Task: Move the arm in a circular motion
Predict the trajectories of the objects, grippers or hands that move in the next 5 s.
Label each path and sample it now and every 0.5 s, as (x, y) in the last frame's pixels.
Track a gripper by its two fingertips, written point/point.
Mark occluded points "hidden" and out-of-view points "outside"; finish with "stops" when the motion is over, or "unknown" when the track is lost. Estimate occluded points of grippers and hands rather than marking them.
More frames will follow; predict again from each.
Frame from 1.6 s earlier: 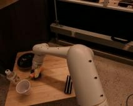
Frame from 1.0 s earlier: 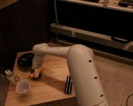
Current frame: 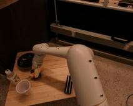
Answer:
robot's right gripper: (35, 77)/(32, 69) (36, 76)/(32, 67) (39, 66)/(35, 57) (53, 55)/(49, 46) (65, 59)/(62, 49) (62, 73)/(58, 62) (48, 79)/(43, 69) (40, 69)/(33, 62) (47, 58)/(41, 51) (59, 58)/(55, 50) (65, 70)/(62, 60)

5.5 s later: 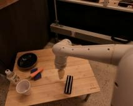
robot's right gripper: (60, 78)/(55, 68) (48, 75)/(42, 66) (39, 66)/(32, 60) (43, 56)/(37, 50) (53, 59)/(47, 51) (61, 67)/(57, 58) (62, 82)/(57, 71) (54, 81)/(47, 72) (41, 76)/(33, 69) (34, 67)/(26, 62) (42, 59)/(35, 52)

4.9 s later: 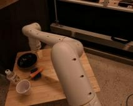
robot's right gripper: (40, 59)/(33, 53) (51, 61)/(46, 53) (62, 68)/(57, 59) (68, 79)/(63, 69) (63, 81)/(55, 72) (48, 78)/(40, 71) (36, 72)/(27, 68) (34, 64)/(26, 58) (43, 61)/(37, 55) (56, 64)/(51, 55) (68, 69)/(64, 58)

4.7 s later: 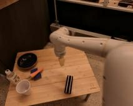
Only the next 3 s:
robot's right gripper: (62, 65)/(57, 56) (73, 73)/(69, 62) (77, 82)/(71, 71) (65, 82)/(58, 72) (50, 79)/(41, 71) (40, 72)/(31, 66) (42, 60)/(34, 55)

